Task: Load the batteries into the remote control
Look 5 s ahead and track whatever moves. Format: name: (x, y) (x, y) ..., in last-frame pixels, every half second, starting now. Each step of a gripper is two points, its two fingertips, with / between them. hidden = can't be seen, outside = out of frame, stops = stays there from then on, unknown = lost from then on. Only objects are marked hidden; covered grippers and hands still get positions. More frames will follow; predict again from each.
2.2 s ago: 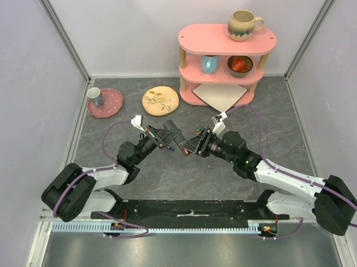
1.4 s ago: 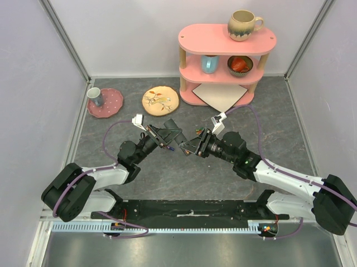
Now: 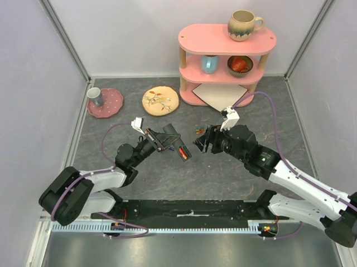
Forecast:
black remote control: (177, 142) (171, 150) (166, 158) (164, 162) stops
red-orange battery: (182, 154) (177, 162) (171, 171) (169, 174) stops
robot's left gripper: (179, 134)/(179, 134) (168, 147)/(168, 147) (166, 154)/(166, 154) stops
robot's right gripper: (193, 140)/(206, 138) (198, 143)/(211, 141) (192, 135)/(205, 131) (196, 132)/(209, 129) (193, 131)/(205, 128) (195, 130)/(204, 127) (196, 129)/(203, 127) (197, 119)/(205, 116) (210, 143)/(218, 143) (214, 148)/(220, 153) (210, 145)/(219, 151)

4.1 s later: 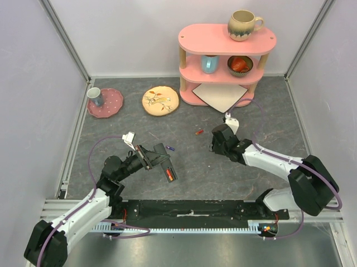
robot's right gripper: (212, 146)/(220, 148) (214, 149)/(220, 154) (209, 145)/(219, 151) (209, 144)/(220, 149) (206, 145)/(219, 147) (208, 145)/(221, 147) (208, 146)/(220, 148) (210, 147)/(218, 148) (203, 140)/(211, 138) (200, 138)/(206, 133) (201, 144)/(207, 139)

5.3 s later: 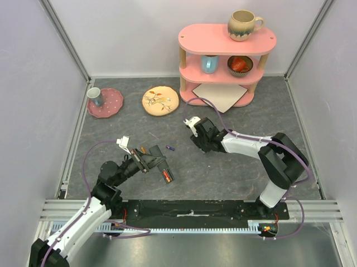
robot's right gripper: (202, 148)/(208, 142) (200, 148)/(209, 142) (201, 139)/(213, 136) (203, 144)/(212, 148) (202, 146)/(210, 151) (202, 145)/(207, 147) (206, 147)/(208, 147) (209, 148)/(213, 148) (205, 149)/(214, 147) (209, 146)/(211, 146) (209, 142)/(209, 142)

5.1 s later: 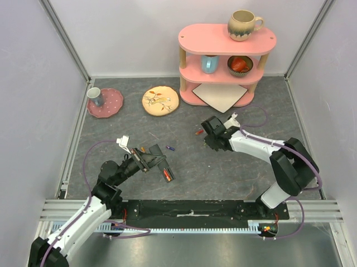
green battery: (206, 145) (206, 146) (205, 147) (205, 148) hidden hidden hidden hidden hidden (210, 151) (210, 151)
robot's right gripper: (209, 142)/(209, 142) (205, 143)/(209, 148) (204, 136)/(211, 141) (201, 149)/(216, 143) (201, 150)/(212, 144) (201, 148)/(210, 143) (203, 147)/(209, 144) (206, 145)/(213, 146) (211, 146)/(217, 149) (208, 146)/(218, 151) (209, 146)/(219, 144)

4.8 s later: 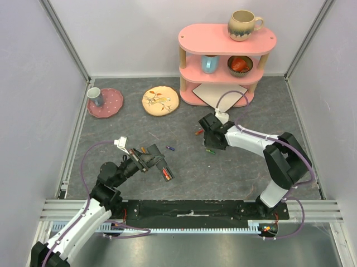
black remote control: (161, 163) (161, 163) (161, 163) (161, 163) (162, 162) (164, 160) (168, 155) stops
red-orange battery: (166, 175) (166, 175) (166, 175) (167, 174) (167, 174) (169, 172) (173, 165) stops
green battery: (210, 151) hidden hidden hidden hidden hidden (182, 159) (177, 162) stops
robot's left gripper: (163, 155)/(163, 155) (163, 155)/(163, 155) (163, 155)/(163, 155) (164, 155)/(164, 155) (164, 155)/(164, 155) (166, 153)/(167, 153) (170, 146)/(170, 146) stops
robot's right gripper: (208, 144)/(218, 146) (207, 151)/(216, 147) (209, 154)/(214, 151) (209, 154)/(210, 154) (209, 154)/(210, 154) (206, 154)/(206, 154) (193, 160)/(193, 160) (182, 165)/(182, 165) stops

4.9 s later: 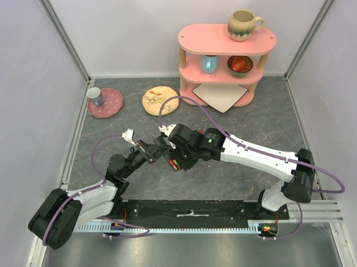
robot's right gripper: (181, 166)/(181, 166) (182, 165)/(182, 165) (182, 164)/(182, 164) (182, 163)/(182, 163) (181, 163)/(183, 161) (179, 161)/(183, 158) (174, 153)/(179, 148) (185, 144)/(197, 136) (186, 163)/(194, 153) (185, 168)/(189, 160) (183, 168)/(187, 160)

